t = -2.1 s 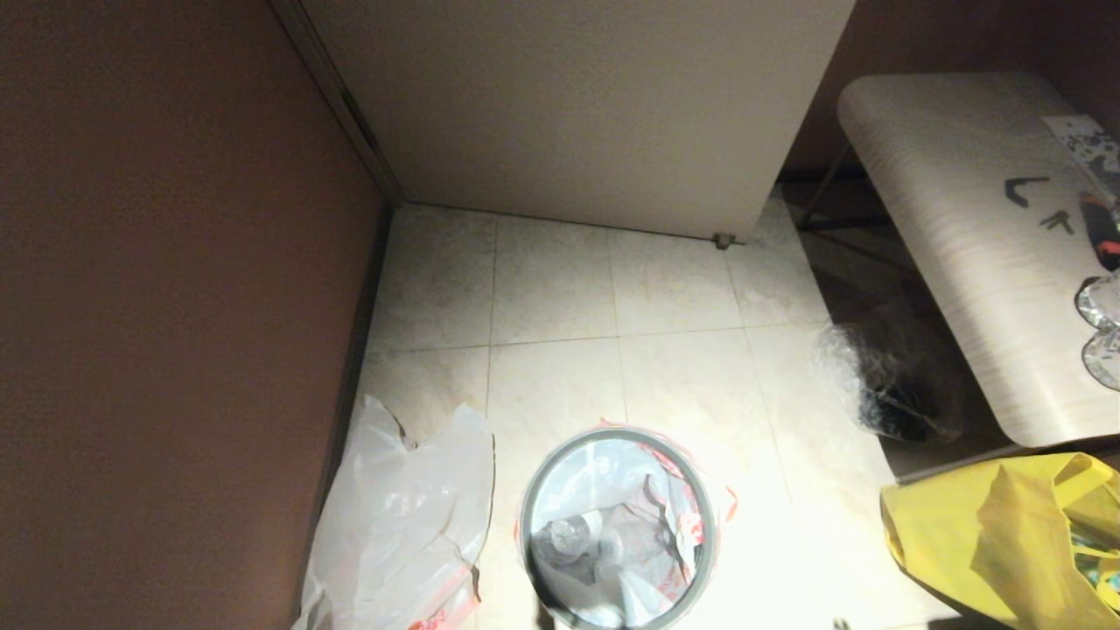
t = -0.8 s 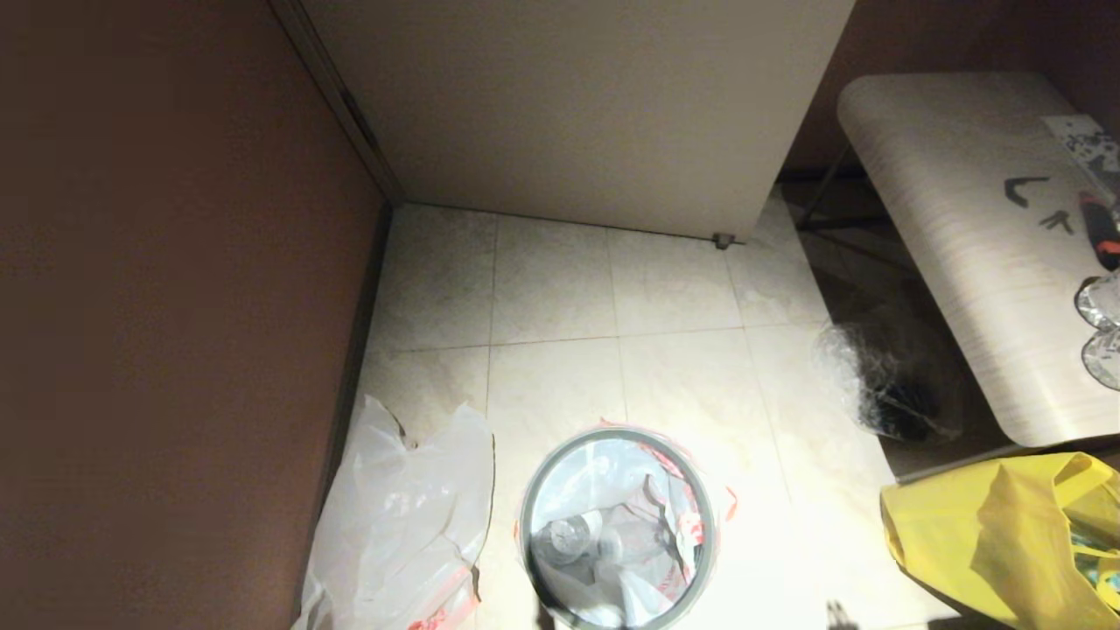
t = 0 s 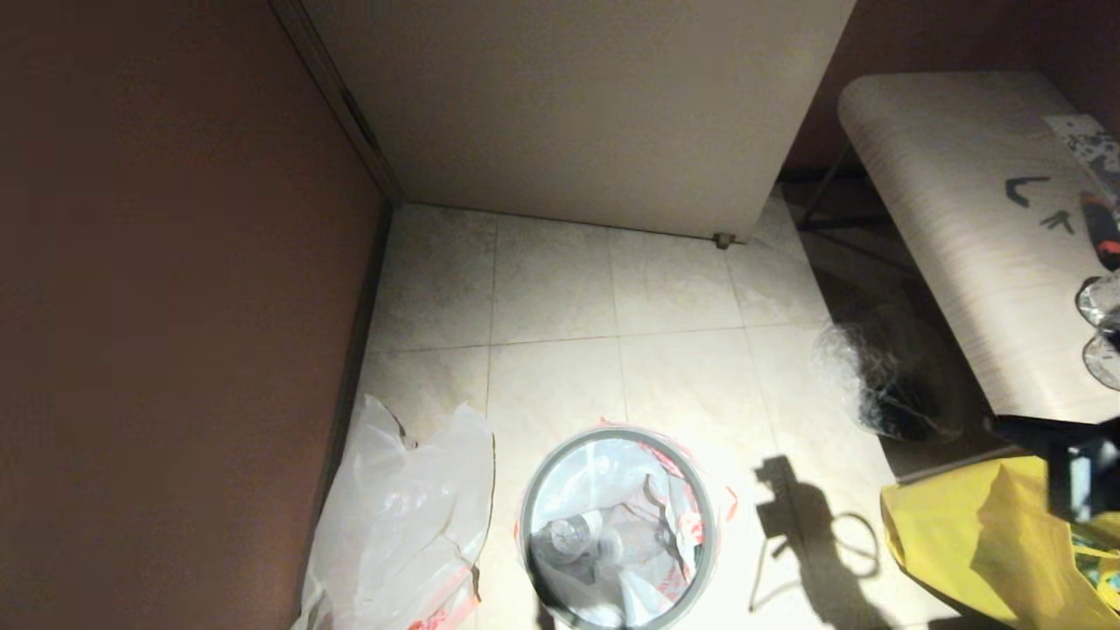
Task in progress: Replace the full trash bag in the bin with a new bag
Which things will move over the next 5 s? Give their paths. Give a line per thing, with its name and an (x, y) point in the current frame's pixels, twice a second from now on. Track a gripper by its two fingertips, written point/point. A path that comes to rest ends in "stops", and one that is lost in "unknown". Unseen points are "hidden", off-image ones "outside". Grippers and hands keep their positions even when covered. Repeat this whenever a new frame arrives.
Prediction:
robot's right gripper: (991, 415)/(992, 415) (761, 395)/(762, 394) (666, 453)/(697, 436) (658, 453)/(691, 433) (676, 445)/(677, 444) (684, 447)/(685, 446) (674, 446)/(680, 441) (650, 465)/(686, 435) (640, 457)/(687, 420) (644, 429)/(698, 393) (645, 415)/(704, 379)

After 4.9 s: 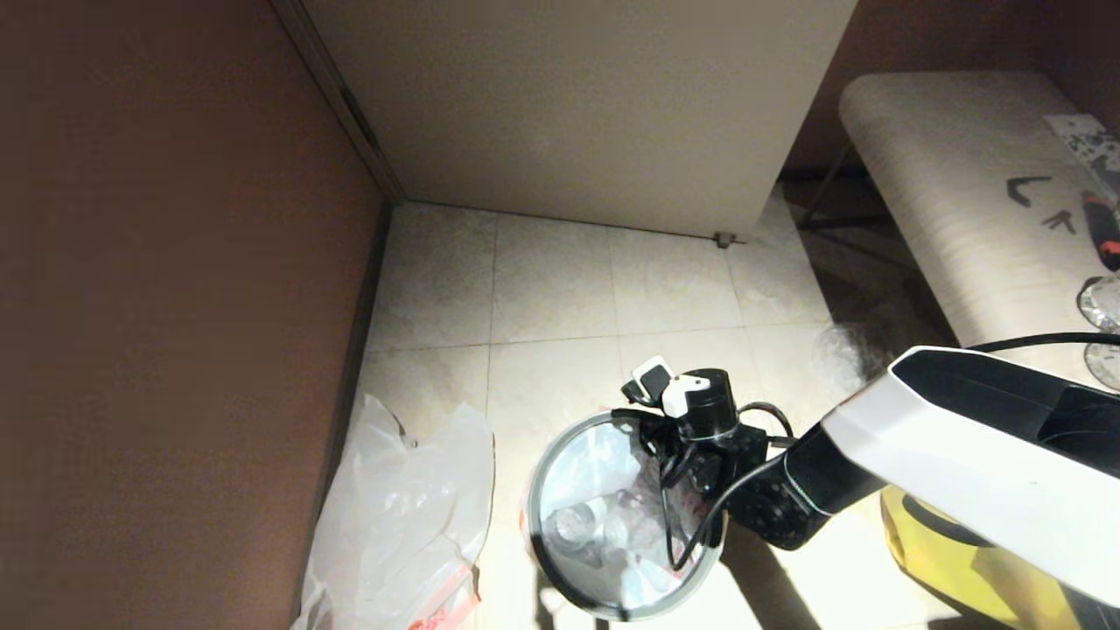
gray bin rim ring: (627, 516) (637, 500) (642, 490) (642, 490) (642, 490) (644, 483) (646, 476) (648, 469) (652, 458) (721, 481) (825, 503)
robot's right gripper: (645, 418)/(704, 381) (657, 407)/(699, 382) (682, 394)/(683, 394) (676, 397)/(693, 387) (666, 406)/(708, 380) (664, 397)/(715, 367) (665, 401)/(718, 370) (688, 389)/(697, 383) (707, 391)/(713, 388) (781, 411)/(788, 408) (906, 444)/(915, 441)

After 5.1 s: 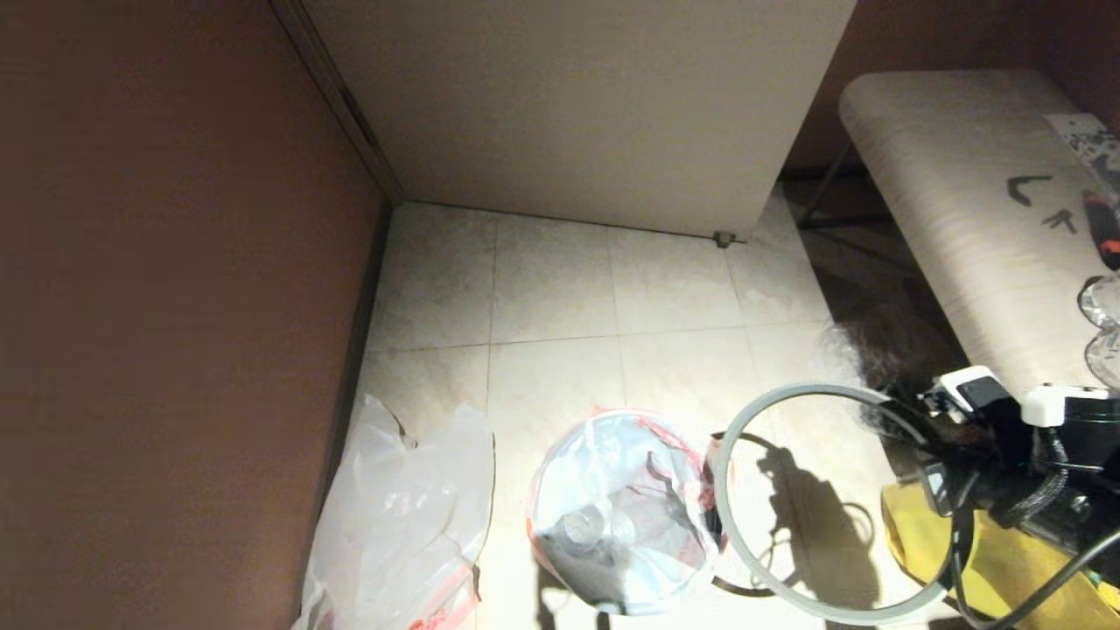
gray bin rim ring: (840, 504) (860, 518) (800, 523) (760, 520) (749, 541) stops
robot's right gripper: (922, 446)/(931, 443) (937, 474)/(945, 473) (857, 479)/(863, 477) (811, 473)/(816, 470) (799, 500)/(831, 484) (818, 508)/(856, 498) (796, 457)/(797, 457) (738, 452)/(775, 439) (728, 463)/(780, 440) (723, 458)/(779, 432) (729, 448)/(788, 420)

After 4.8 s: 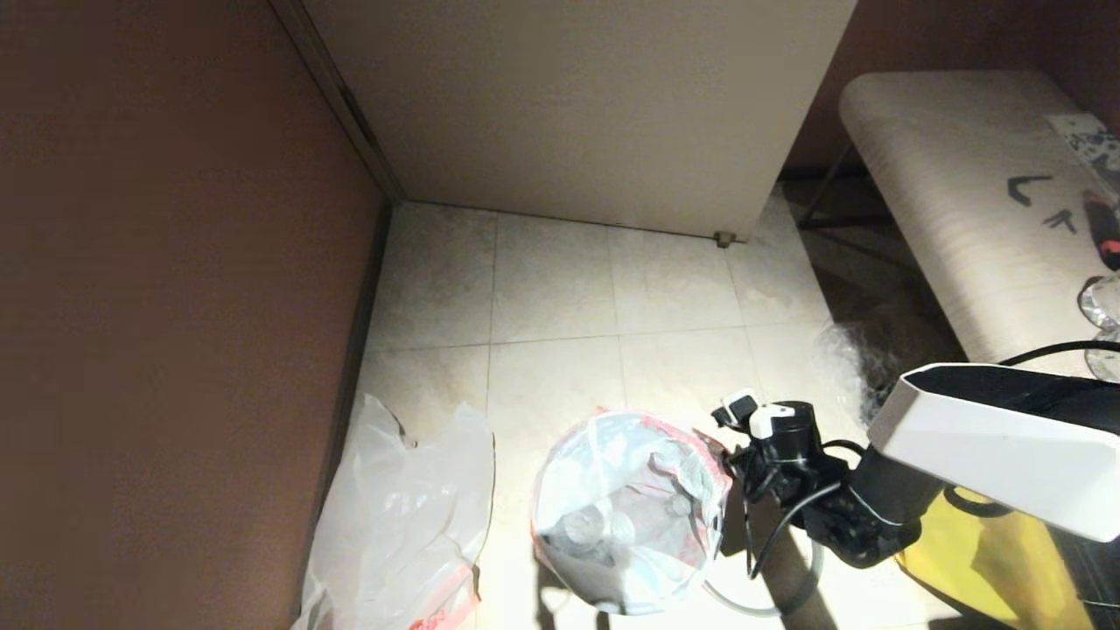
black round trash bin: (628, 511) (628, 511) (633, 508) (639, 505) (644, 502) (646, 496) stops
filled white drawstring trash bag: (630, 511) (632, 511) (636, 508) (640, 505) (644, 502) (646, 496) (647, 489) (647, 488) (646, 488) stops
robot's right gripper: (729, 449)/(787, 421) (732, 439)/(795, 412) (736, 401)/(805, 380) (729, 422)/(794, 397) (729, 413)/(791, 390) (739, 413)/(790, 397) (765, 411)/(766, 411) (749, 411)/(750, 411) (723, 457)/(724, 456) (691, 478)/(692, 478) (663, 478)/(664, 479)

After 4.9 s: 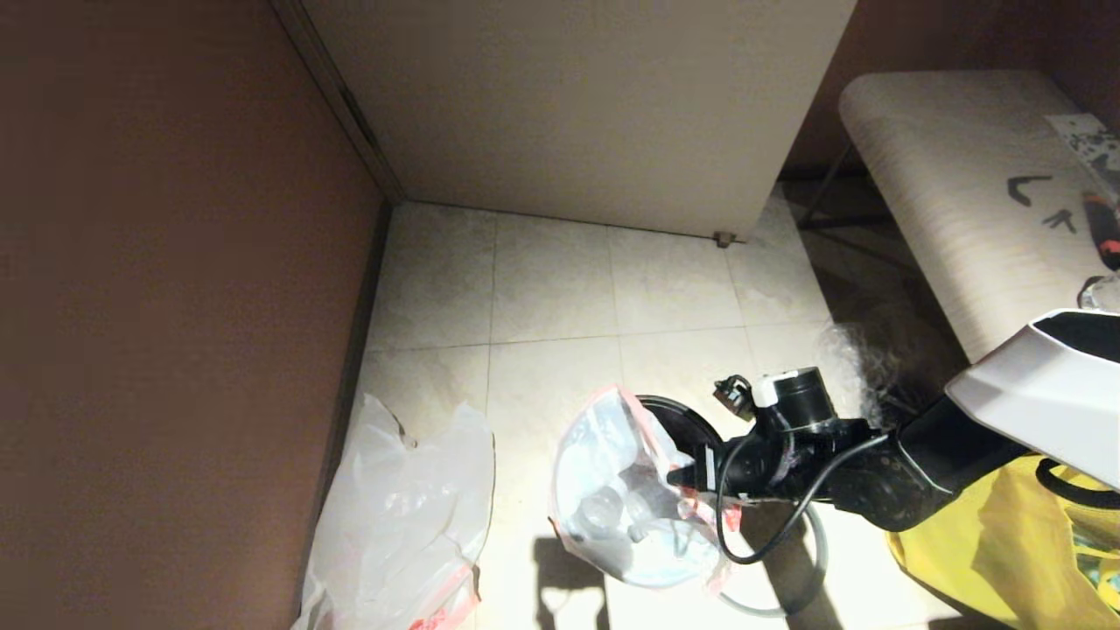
filled white drawstring trash bag: (639, 490) (631, 490) (628, 484) (626, 478) (628, 460) (649, 368) (686, 280) (750, 237) (751, 322) (749, 362) (754, 364)
robot's right gripper: (664, 477)/(665, 477) (656, 473)/(656, 474) (641, 426)/(641, 427) (644, 378)/(644, 379) (643, 318)/(644, 319) (692, 85)/(692, 89) outside outside (846, 180)/(847, 180) (821, 337)/(823, 337) (823, 372)/(855, 374)

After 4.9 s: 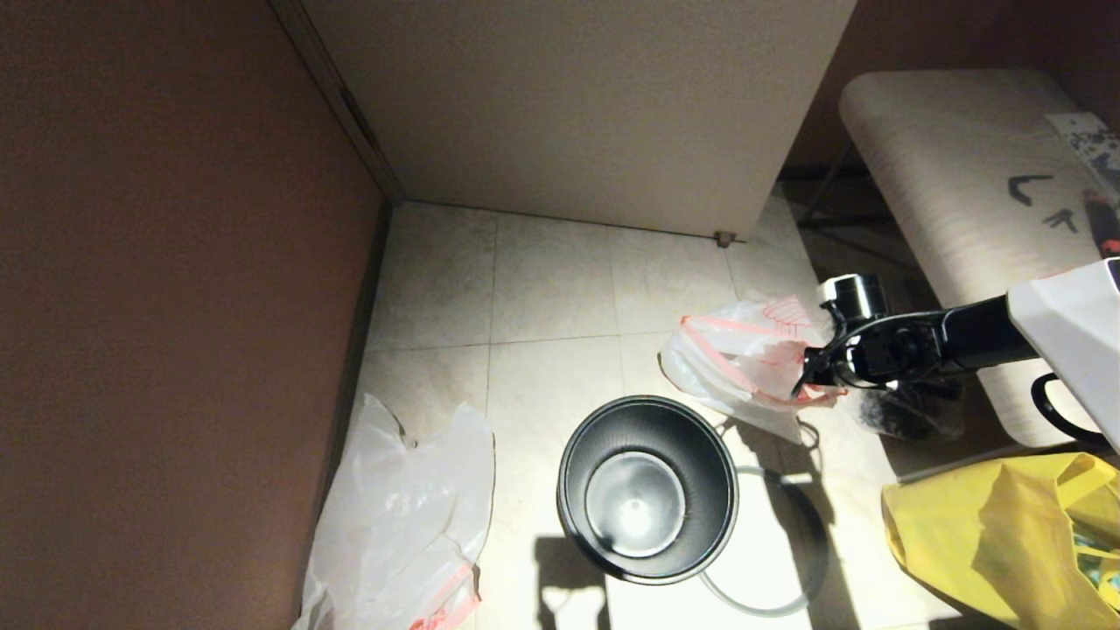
robot's right gripper: (825, 367)/(843, 368) (847, 390)/(909, 391) (917, 391)/(936, 391) (1035, 322)/(1038, 322) outside outside outside outside outside outside outside

